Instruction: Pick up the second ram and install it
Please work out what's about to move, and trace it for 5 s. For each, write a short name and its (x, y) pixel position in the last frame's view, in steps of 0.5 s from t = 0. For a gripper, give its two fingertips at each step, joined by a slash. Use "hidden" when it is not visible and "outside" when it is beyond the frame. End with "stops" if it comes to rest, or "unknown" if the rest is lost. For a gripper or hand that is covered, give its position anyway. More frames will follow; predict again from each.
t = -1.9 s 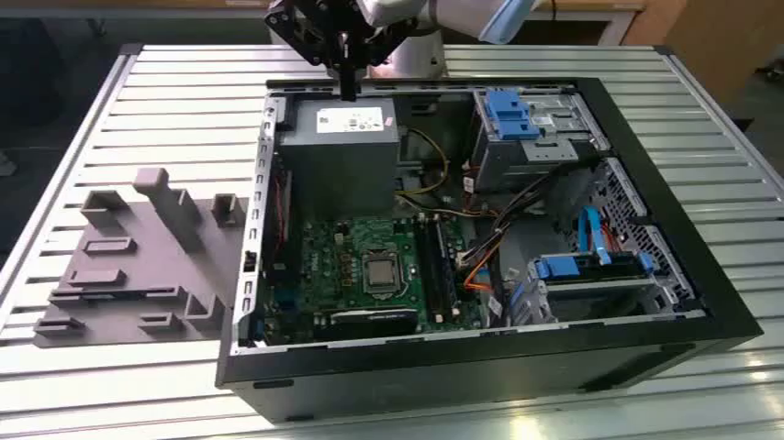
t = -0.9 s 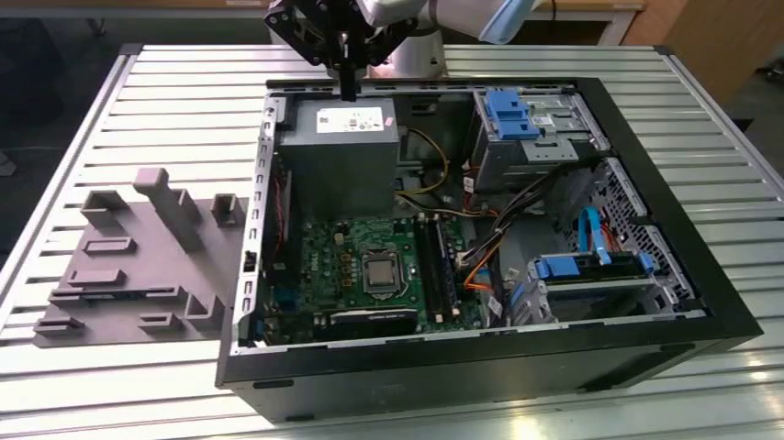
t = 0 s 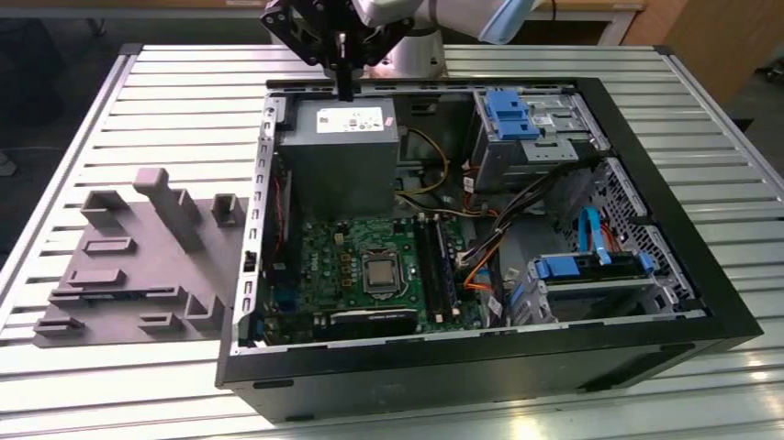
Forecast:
gripper: (348, 100)/(347, 100) (345, 100)/(344, 100) (342, 101)/(341, 101) (339, 101)/(338, 101) (335, 101)/(335, 101) (332, 101)/(332, 101) (329, 101)/(328, 101) (325, 101)/(324, 101) (321, 101)/(320, 101) (316, 101)/(315, 101) (311, 101)/(311, 101)

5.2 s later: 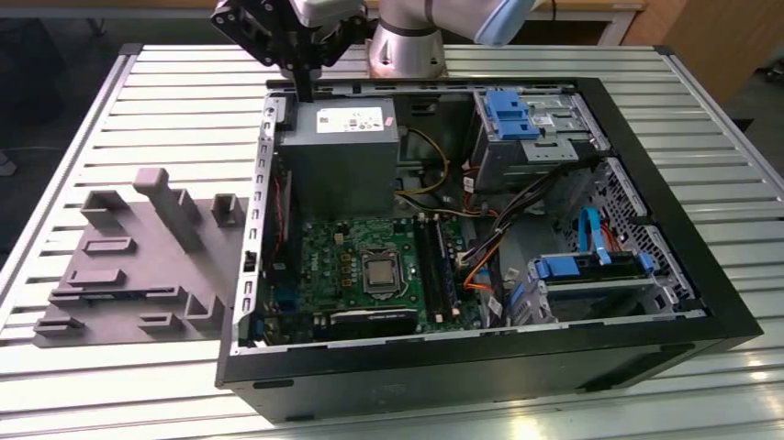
gripper: (309, 101)/(308, 101) (303, 102)/(302, 102) (297, 102)/(296, 102) (290, 102)/(290, 102) (284, 102)/(284, 102) (279, 102)/(278, 102) (273, 102)/(273, 102) (268, 103)/(267, 103) (262, 103)/(261, 103) (255, 103)/(255, 103) (249, 103)/(248, 103)

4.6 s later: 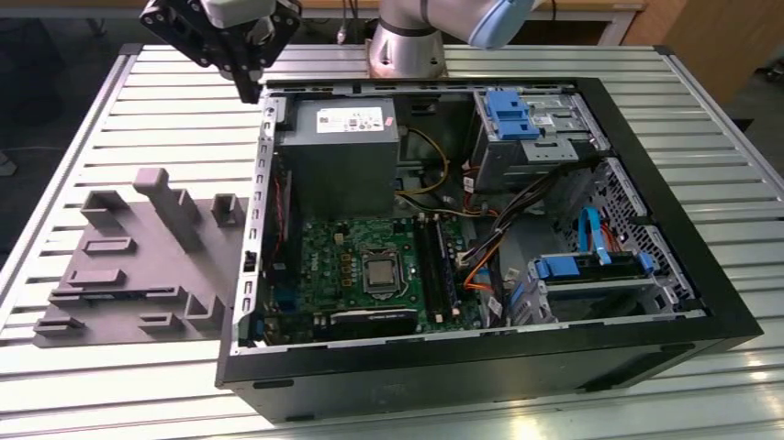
gripper: (254, 103)/(254, 103) (247, 103)/(247, 103) (242, 103)/(241, 103) (236, 103)/(235, 103) (229, 104)/(229, 104) (223, 104)/(223, 104) (217, 104)/(216, 104) (210, 104)/(210, 104) (204, 104)/(203, 104) (198, 104)/(197, 104) (192, 105)/(191, 105)

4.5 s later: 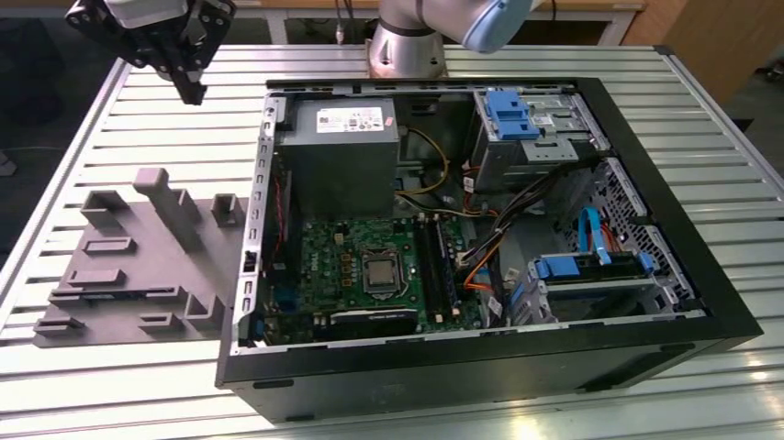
gripper: (198, 104)/(197, 104) (192, 105)/(191, 105) (186, 105)/(186, 105) (181, 105)/(181, 105) (175, 105)/(175, 105) (168, 105)/(168, 105) (161, 106)/(160, 106) (154, 107)/(153, 107) (147, 107)/(146, 107) (139, 108)/(138, 108) (130, 108)/(130, 108)

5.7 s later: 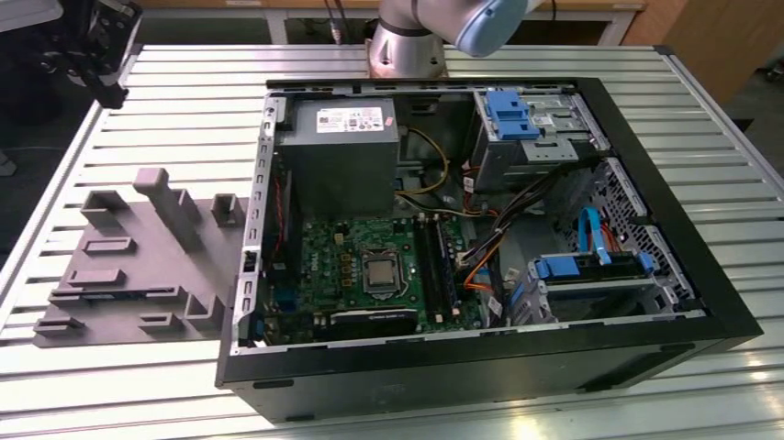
gripper: (119, 109)/(118, 109) (111, 109)/(110, 109) (103, 109)/(102, 109) (96, 110)/(95, 110) (90, 110)/(89, 110) (84, 110)/(84, 110) (81, 112)/(80, 112) (78, 115)/(78, 115) (77, 119)/(76, 119) stops

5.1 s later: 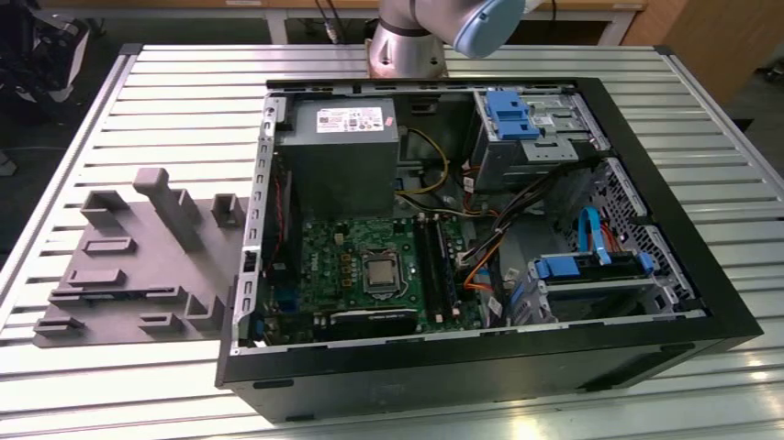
gripper: (74, 124)/(74, 124) (74, 125)/(73, 125) (73, 127)/(72, 127) (72, 128)/(72, 128) (72, 130)/(71, 130) (72, 132)/(71, 132) (72, 134)/(71, 134) (71, 135)/(70, 135) (71, 138)/(70, 138) stops

